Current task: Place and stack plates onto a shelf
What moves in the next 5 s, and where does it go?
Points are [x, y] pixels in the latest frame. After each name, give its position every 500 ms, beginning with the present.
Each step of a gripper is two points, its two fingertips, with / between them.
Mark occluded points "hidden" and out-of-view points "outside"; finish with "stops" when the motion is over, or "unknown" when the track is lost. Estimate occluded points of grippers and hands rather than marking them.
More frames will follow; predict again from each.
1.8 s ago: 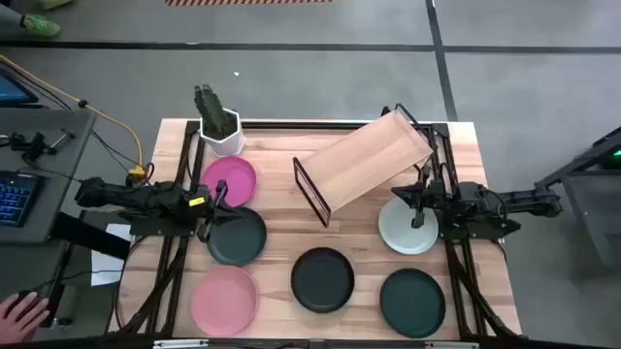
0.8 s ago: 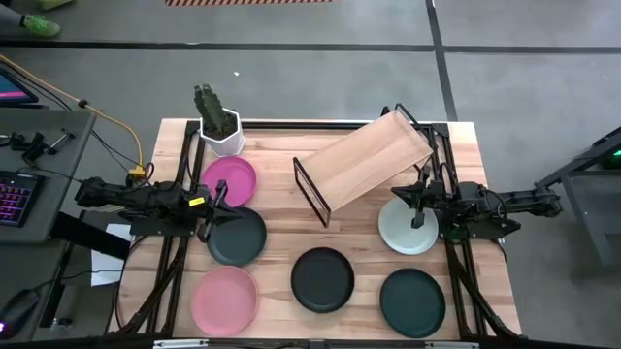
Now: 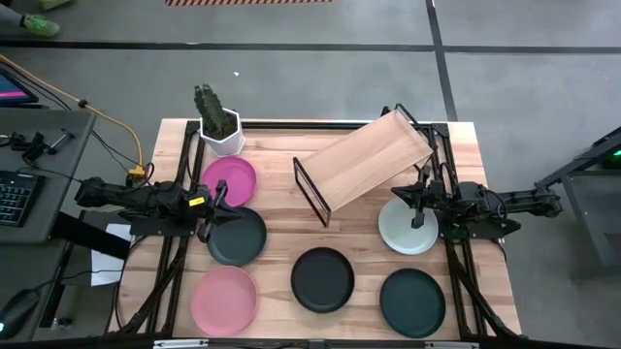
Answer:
black plate: [322, 280] [322, 280] [322, 280] [322, 280] [322, 280] [322, 280] [323, 280] [326, 281] [338, 293] [369, 145] [387, 136]
robot's right gripper: [391, 190]/[391, 190] [391, 190]/[391, 190] [391, 190]/[391, 190] [424, 171]/[424, 171] [369, 229]/[370, 226] [360, 256]/[367, 253] [348, 264]/[354, 261] [348, 267]/[351, 265] [351, 261]/[351, 261] [401, 147]/[401, 147] [417, 145]/[417, 145]

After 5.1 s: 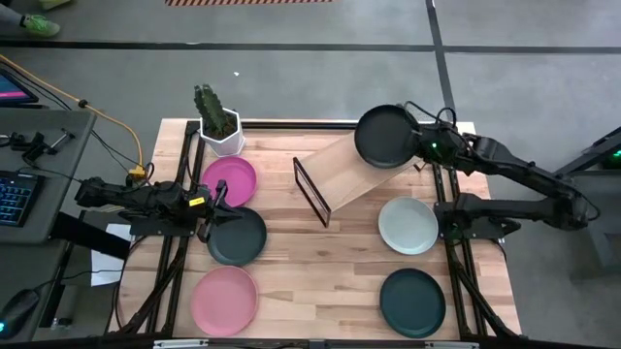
robot's left gripper: [243, 217]/[243, 217] [243, 217]/[243, 217] [243, 217]/[243, 217] [243, 217]/[243, 217] [243, 217]/[243, 217] [243, 217]/[243, 217] [243, 217]/[243, 217] [243, 217]/[243, 217] [243, 217]/[243, 217] [228, 192]/[228, 192] [229, 161]/[228, 162]
robot's right gripper: [414, 147]/[414, 147] [417, 149]/[417, 149] [415, 151]/[415, 151] [416, 150]/[416, 150] [416, 150]/[416, 150] [413, 149]/[421, 154] [414, 132]/[427, 139] [420, 141]/[428, 140] [385, 160]/[379, 156] [352, 199]/[351, 185] [352, 196]/[355, 181]

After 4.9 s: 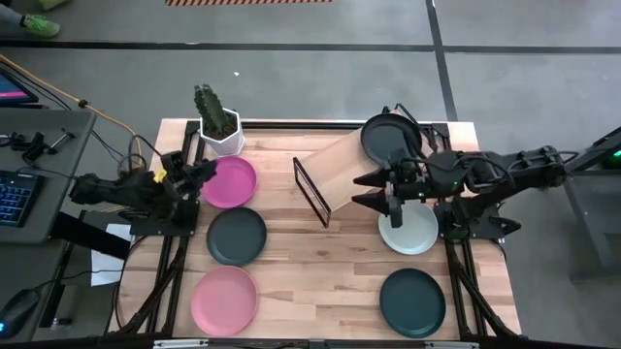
magenta plate: [228, 181] [228, 181] [228, 181] [228, 181] [228, 181] [227, 181] [230, 179] [254, 163] [301, 144] [337, 150] [343, 166]
robot's left gripper: [220, 162]/[219, 162] [252, 170]/[259, 174] [250, 192]/[260, 196] [245, 189]/[256, 193] [248, 188]/[258, 192] [252, 190]/[252, 190] [252, 192]/[252, 192] [267, 183]/[267, 184] [305, 171]/[305, 171] [333, 185]/[333, 185] [335, 196]/[335, 197]
robot's right gripper: [353, 197]/[354, 183] [352, 193]/[355, 178] [353, 195]/[356, 180] [351, 197]/[355, 182] [347, 200]/[351, 185] [347, 197]/[351, 182] [347, 197]/[352, 182] [346, 194]/[351, 179] [360, 170]/[365, 156] [364, 165]/[369, 150] [364, 165]/[369, 151]

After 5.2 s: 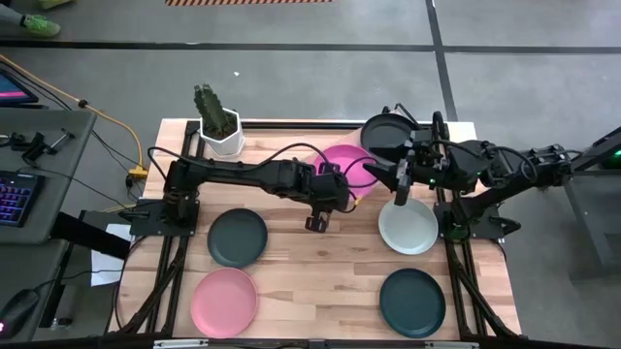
robot's left gripper: [336, 200]/[336, 200] [336, 199]/[336, 200] [336, 191]/[335, 197] [323, 164]/[326, 176] [296, 160]/[299, 171] [277, 182]/[278, 191] [275, 180]/[276, 190] stops
robot's right gripper: [364, 165]/[369, 151] [364, 165]/[369, 152] [364, 166]/[369, 152] [364, 167]/[370, 152] [365, 170]/[371, 156] [365, 171]/[371, 157] [372, 189]/[379, 176] [387, 226]/[398, 214] [396, 256]/[407, 245] [391, 259]/[403, 249] [392, 256]/[402, 247]

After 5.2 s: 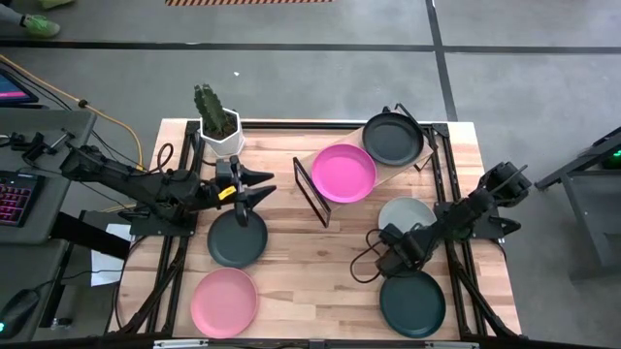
pale blue plate: [408, 225] [408, 225] [398, 238] [367, 241] [353, 210] [344, 171] [347, 167] [349, 169] [346, 172] stops
robot's right gripper: [394, 253]/[401, 247] [399, 250]/[399, 250] [396, 262]/[396, 262] [384, 274]/[384, 274] [359, 217]/[359, 217] [353, 201]/[353, 201] [354, 190]/[354, 190] [353, 197]/[353, 197] [351, 201]/[351, 201] [350, 204]/[350, 202] [353, 209]/[353, 196]

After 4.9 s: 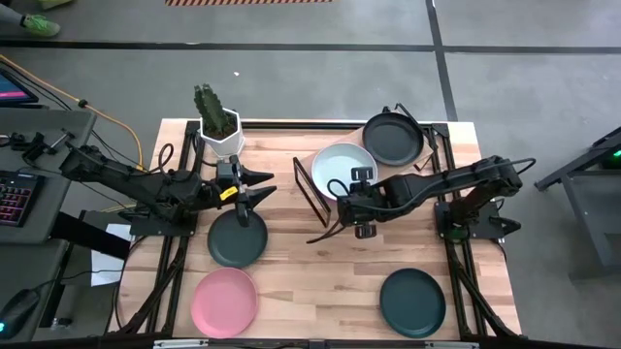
dark grey-green plate: [238, 238] [238, 238] [238, 238] [238, 238] [238, 238] [238, 238] [238, 238] [240, 232] [251, 198] [267, 149] [323, 157]
robot's left gripper: [274, 176]/[277, 187] [274, 177]/[277, 187] [274, 177]/[277, 187] [274, 177]/[277, 187] [270, 238]/[274, 244] [260, 245]/[267, 251] [260, 244]/[268, 249] [262, 245]/[264, 247] [254, 229]/[254, 229] [269, 172]/[269, 172] [319, 186]/[319, 186]
robot's right gripper: [350, 206]/[350, 195] [381, 213]/[385, 200] [353, 221]/[355, 208] [353, 219]/[355, 205] [353, 217]/[355, 204] [353, 217]/[356, 203] [354, 218]/[356, 204] [354, 218]/[356, 204] [354, 218]/[357, 204] [355, 203]/[358, 190] [364, 177]/[372, 166]

